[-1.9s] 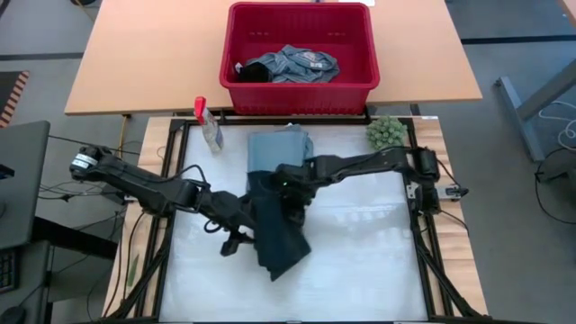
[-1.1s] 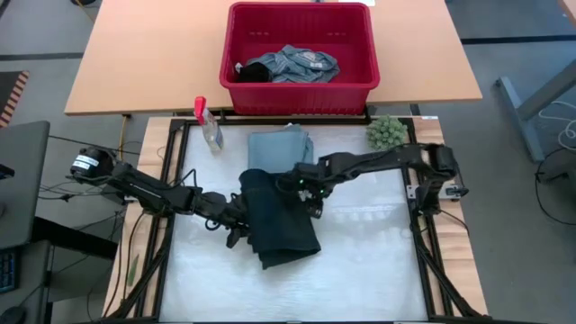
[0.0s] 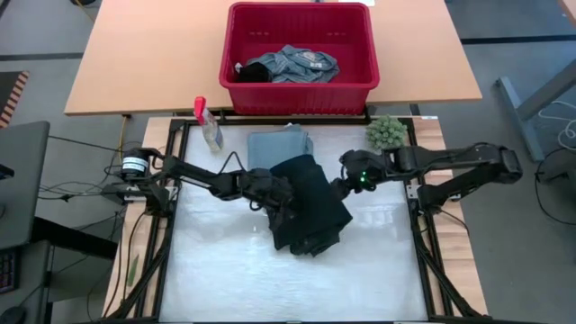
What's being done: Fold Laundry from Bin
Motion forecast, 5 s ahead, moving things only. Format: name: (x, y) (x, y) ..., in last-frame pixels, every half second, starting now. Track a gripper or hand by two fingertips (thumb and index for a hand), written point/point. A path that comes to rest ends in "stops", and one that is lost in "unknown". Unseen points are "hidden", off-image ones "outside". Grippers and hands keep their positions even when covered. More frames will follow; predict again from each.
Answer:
dark navy folded garment: (309, 205) (308, 205) (307, 206) (311, 198) (299, 140) (286, 117) (284, 157) (285, 160) stops
robot's left gripper: (303, 209)/(302, 217) (303, 207)/(303, 215) (302, 207)/(302, 215) (296, 209)/(295, 217) (271, 179)/(271, 189) (259, 191)/(260, 200) (242, 213)/(244, 222) (235, 205)/(237, 214) (260, 184)/(263, 193) (296, 140)/(301, 147) (273, 134)/(278, 141)
robot's right gripper: (325, 191)/(336, 186) (315, 191)/(325, 185) (306, 206)/(315, 199) (310, 203)/(311, 202) (318, 138)/(319, 133) (297, 120)/(297, 116) (282, 181)/(281, 177) (299, 199)/(296, 178) (293, 160)/(296, 145) (308, 174)/(307, 170) (309, 185)/(309, 185)

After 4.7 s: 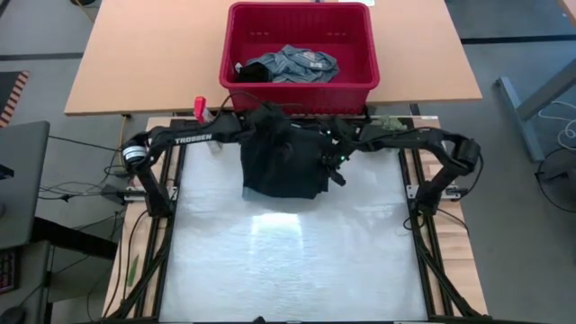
blue striped shirt: (295, 67) (295, 67) (295, 67) (295, 67) (295, 67) (295, 69) (294, 71) (293, 72) (295, 73) (297, 66) (336, 76)
small black cloth: (255, 74) (255, 74) (255, 74) (255, 74) (255, 74) (254, 76) (254, 77) (254, 78) (254, 78) (259, 80) (266, 83)
human hand: outside outside outside outside (316, 242)/(328, 230) (328, 263)/(339, 251) (330, 270)/(340, 258) (317, 252)/(327, 238) (315, 249)/(324, 235) (331, 247)/(341, 236) outside
robot's left gripper: (287, 135)/(293, 142) (269, 136)/(275, 143) (267, 123)/(272, 131) (260, 109)/(267, 116) (261, 116)/(268, 121) (261, 119)/(268, 125) (262, 121)/(268, 127) (260, 122)/(267, 129) (259, 124)/(266, 129) (258, 127)/(265, 133) (265, 117)/(271, 125)
robot's right gripper: (309, 180)/(309, 180) (310, 188)/(310, 188) (314, 165)/(314, 164) (304, 68)/(304, 68) (297, 45)/(299, 44) (305, 84)/(313, 79) (320, 102)/(328, 94) (288, 89)/(295, 78) (292, 85)/(294, 82) (298, 49)/(298, 49) outside

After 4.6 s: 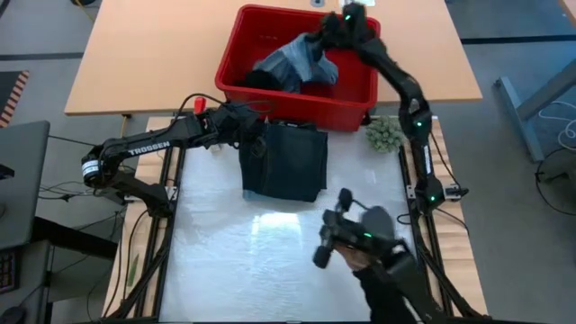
blue striped shirt: (297, 63) (350, 80) (377, 116) (364, 179) (351, 241) (350, 241) (349, 241) (349, 241) (346, 240) (335, 240) (324, 240)
small black cloth: (261, 81) (268, 84) stops
robot's left gripper: (258, 126)/(265, 132) (267, 117)/(272, 126) (274, 127)/(275, 138) (271, 170)/(271, 180) (278, 215)/(281, 226) (286, 213)/(287, 226) (321, 227)/(319, 241) (340, 234)/(340, 252) (339, 231)/(343, 248) (321, 234)/(322, 234) (244, 204)/(244, 204)
robot's right gripper: (302, 36)/(302, 36) outside (424, 106)/(424, 105) (348, 199)/(348, 199) (321, 243)/(320, 236) (322, 234)/(324, 220) (372, 240)/(379, 226) (376, 241)/(385, 227) (378, 241)/(384, 224) (377, 239)/(384, 223) (369, 262)/(371, 244)

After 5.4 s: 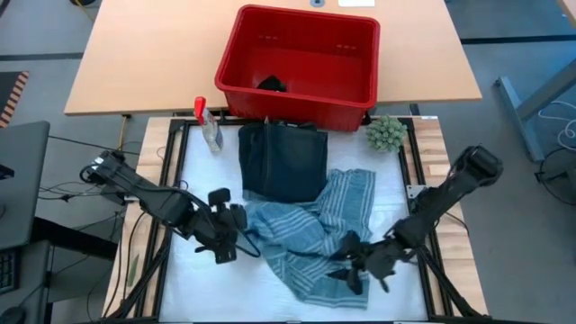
blue striped shirt: (315, 239) (311, 238) (311, 238) (305, 225) (299, 211) (292, 198) (317, 210) (282, 158) (282, 158) (291, 222) (284, 226)
robot's left gripper: (241, 227)/(241, 227) (233, 231)/(233, 231) (233, 231)/(233, 231) (232, 224)/(232, 224) (236, 183)/(236, 183) (216, 178)/(216, 178) (195, 129)/(195, 129) (171, 72)/(171, 72) (175, 132)/(175, 132) (227, 246)/(227, 246) (227, 236)/(227, 238)
robot's right gripper: (327, 278)/(328, 261) (296, 300)/(300, 286) (285, 287)/(294, 278) (295, 290)/(295, 289) (325, 221)/(325, 221) (391, 203)/(390, 203) (433, 154)/(433, 153) (373, 80)/(373, 80) (419, 125)/(418, 125) (375, 235)/(375, 234) (345, 236)/(345, 236)

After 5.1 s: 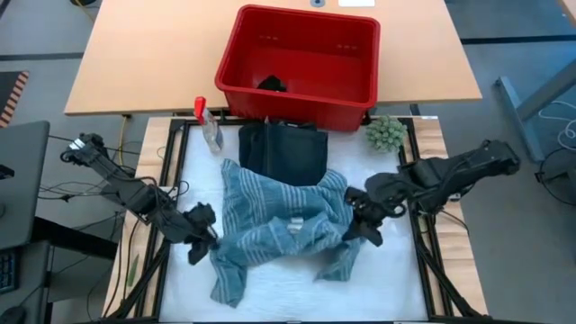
blue striped shirt: (283, 225) (283, 230) (284, 230) (284, 230) (284, 230) (283, 230) (277, 229) (267, 226) (263, 225) (263, 225) (267, 205)
robot's left gripper: (219, 244)/(219, 248) (243, 224)/(244, 237) (301, 223)/(297, 234) (327, 242)/(322, 252) (325, 249)/(320, 258) (322, 257)/(322, 257) (294, 255)/(294, 255) (233, 214)/(233, 214) (223, 213)/(223, 213) (223, 215)/(223, 215) (213, 210)/(213, 210)
robot's right gripper: (345, 242)/(345, 242) (336, 249)/(335, 249) (329, 256)/(329, 256) (325, 255)/(325, 255) (326, 257)/(326, 257) (327, 260)/(327, 258) (345, 236)/(342, 228) (341, 215)/(337, 205) (345, 209)/(339, 197) (337, 217)/(332, 208) (355, 202)/(355, 202)

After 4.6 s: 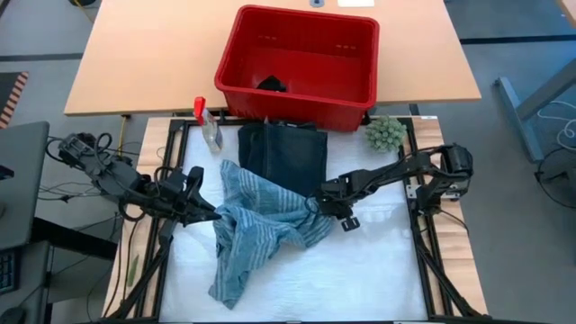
blue striped shirt: (263, 225) (268, 200) (273, 176) (278, 196) (284, 217) (290, 238) (286, 234) (282, 231) (279, 228) stops
robot's left gripper: (223, 216)/(223, 216) (194, 201)/(194, 201) (162, 115)/(162, 115) (146, 95)/(146, 95) (198, 220)/(198, 220) (185, 258)/(185, 258) (181, 252)/(181, 252) (178, 248)/(178, 248) (176, 257)/(179, 265) (206, 249)/(209, 257) (204, 250)/(207, 259)
robot's right gripper: (337, 216)/(335, 211) (364, 198)/(364, 198) (419, 104)/(419, 104) (418, 70)/(418, 69) (391, 200)/(391, 200) (401, 227)/(401, 227) (396, 202)/(396, 202) (376, 198)/(378, 196) (369, 225)/(373, 214) (360, 236)/(363, 223) (355, 241)/(356, 228)

